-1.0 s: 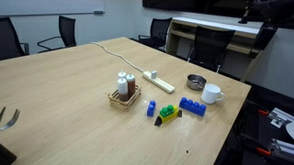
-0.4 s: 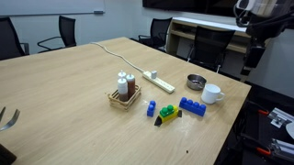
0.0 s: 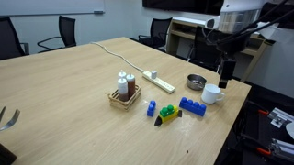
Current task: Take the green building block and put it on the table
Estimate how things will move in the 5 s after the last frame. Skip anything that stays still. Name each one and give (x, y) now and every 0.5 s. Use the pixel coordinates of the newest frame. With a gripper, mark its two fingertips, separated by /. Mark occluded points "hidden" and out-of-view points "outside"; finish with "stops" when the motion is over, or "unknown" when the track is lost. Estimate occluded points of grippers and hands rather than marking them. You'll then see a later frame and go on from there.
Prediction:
gripper: (221, 74)/(222, 86) (218, 75)/(219, 87) (210, 83)/(215, 95) (186, 93)/(190, 103) (187, 92)/(191, 103) (178, 92)/(182, 103) (168, 97)/(172, 108) (167, 104)/(172, 115) (167, 107)/(174, 119) (164, 106)/(171, 119) (161, 103)/(166, 117)

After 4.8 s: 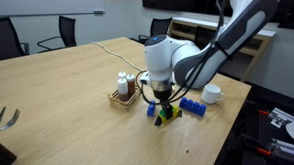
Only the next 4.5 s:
green building block: (167, 111) (166, 110) (166, 111) (166, 110) (166, 108) (165, 103) (166, 103) (168, 116) (169, 130) (169, 144)
yellow building block with tape: (169, 115) (168, 115) (169, 116) (169, 116) (169, 115) (167, 112) (166, 110) (166, 109) hidden hidden
gripper: (162, 104)/(168, 118) (161, 106)/(165, 116) (163, 109)/(166, 115) (163, 109)/(166, 116) (163, 107)/(165, 113) (164, 100)/(166, 106) (163, 100)/(165, 106) (164, 111)/(167, 118) (167, 133)/(171, 140) (168, 142)/(176, 155)

